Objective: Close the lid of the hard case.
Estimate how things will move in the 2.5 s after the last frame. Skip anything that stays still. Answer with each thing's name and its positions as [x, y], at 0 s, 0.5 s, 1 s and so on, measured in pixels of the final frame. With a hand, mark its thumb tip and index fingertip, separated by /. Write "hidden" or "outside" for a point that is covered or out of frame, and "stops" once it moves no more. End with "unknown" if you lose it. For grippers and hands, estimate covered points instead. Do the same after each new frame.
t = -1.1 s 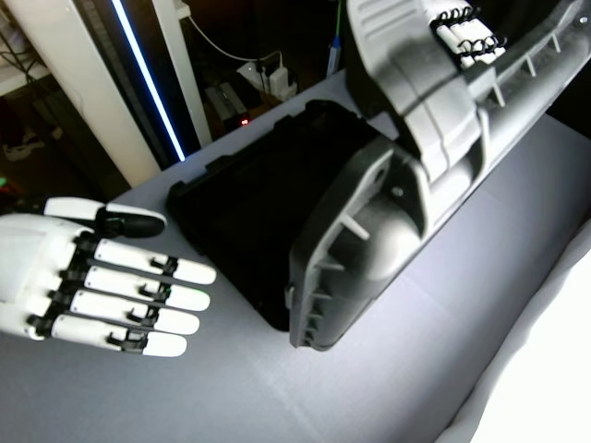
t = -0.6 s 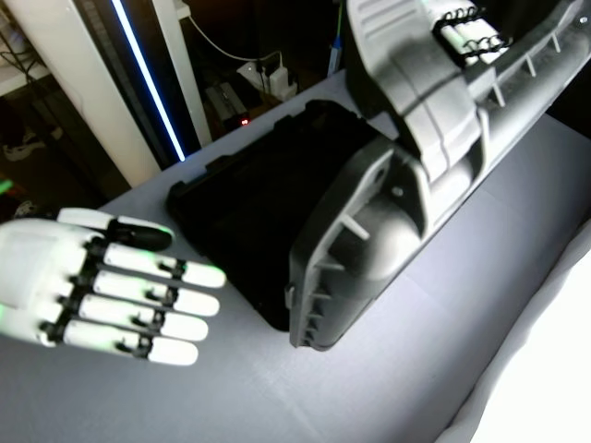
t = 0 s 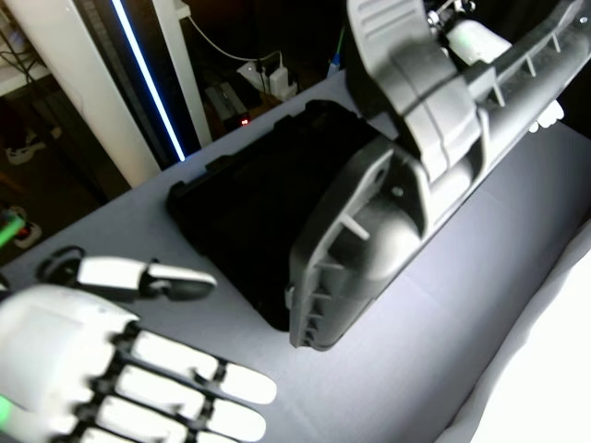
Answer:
black hard case lid: [428, 168] [404, 161] [381, 154] [360, 153] [340, 162] [320, 170]
left robot hand: [214, 285]/[274, 391] [229, 267]/[295, 359] [244, 248]/[315, 327] [247, 235]/[319, 300] [232, 229]/[298, 283] [217, 223]/[277, 265]
right robot hand: [459, 85]/[532, 130] [458, 81]/[526, 130] [457, 76]/[521, 131] [448, 69]/[509, 127] [427, 57]/[487, 117] [406, 45]/[466, 107]

